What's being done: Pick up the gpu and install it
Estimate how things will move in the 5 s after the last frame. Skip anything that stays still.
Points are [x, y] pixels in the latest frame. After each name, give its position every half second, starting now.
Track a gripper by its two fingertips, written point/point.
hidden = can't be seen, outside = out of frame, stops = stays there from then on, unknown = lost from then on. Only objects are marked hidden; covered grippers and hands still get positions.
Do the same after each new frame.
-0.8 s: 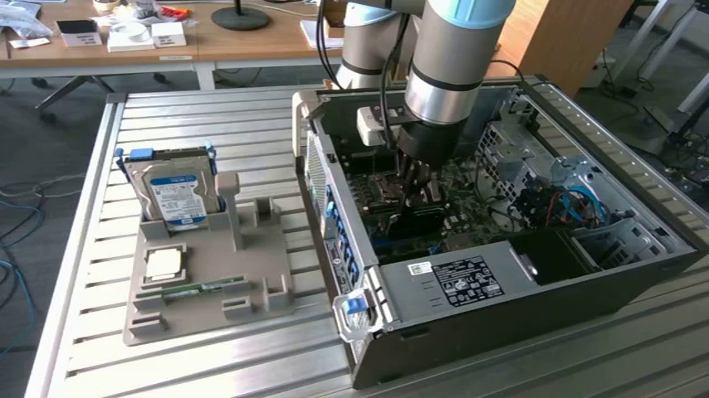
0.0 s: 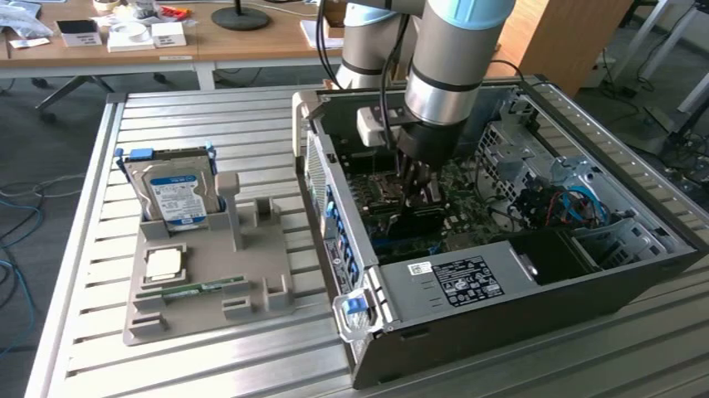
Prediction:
gripper: [405, 209]/[405, 209] [405, 209]/[405, 209] [404, 209]/[404, 210] [404, 210]/[404, 210] [404, 210]/[404, 210] [403, 210]/[403, 211] [403, 210]/[403, 211] [404, 209]/[404, 209] [405, 204]/[405, 204] [407, 198]/[407, 199] [409, 192]/[409, 193]

